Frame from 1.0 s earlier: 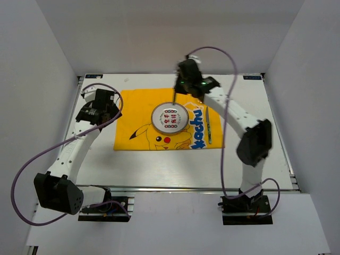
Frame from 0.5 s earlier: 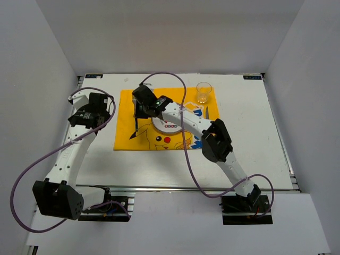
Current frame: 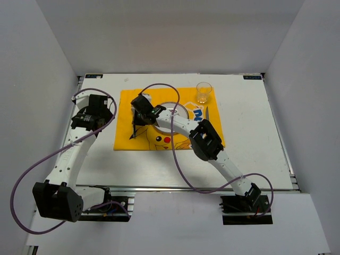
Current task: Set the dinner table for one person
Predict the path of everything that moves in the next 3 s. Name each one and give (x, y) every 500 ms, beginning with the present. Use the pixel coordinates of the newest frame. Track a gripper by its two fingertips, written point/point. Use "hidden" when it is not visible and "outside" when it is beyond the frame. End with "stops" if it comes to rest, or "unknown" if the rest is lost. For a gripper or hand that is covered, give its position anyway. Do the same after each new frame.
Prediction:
robot's left gripper: (90, 129)/(105, 118) (92, 128)/(108, 117) (93, 128)/(109, 117) (94, 127)/(110, 116) (91, 127)/(107, 116) (71, 109)/(89, 96) (75, 140)/(96, 131)
robot's right gripper: (134, 123)/(134, 123) (132, 124)/(133, 124) (132, 124)/(133, 124) (128, 122)/(135, 124) (129, 108)/(144, 110) (228, 112)/(250, 115) (254, 133)/(276, 134)

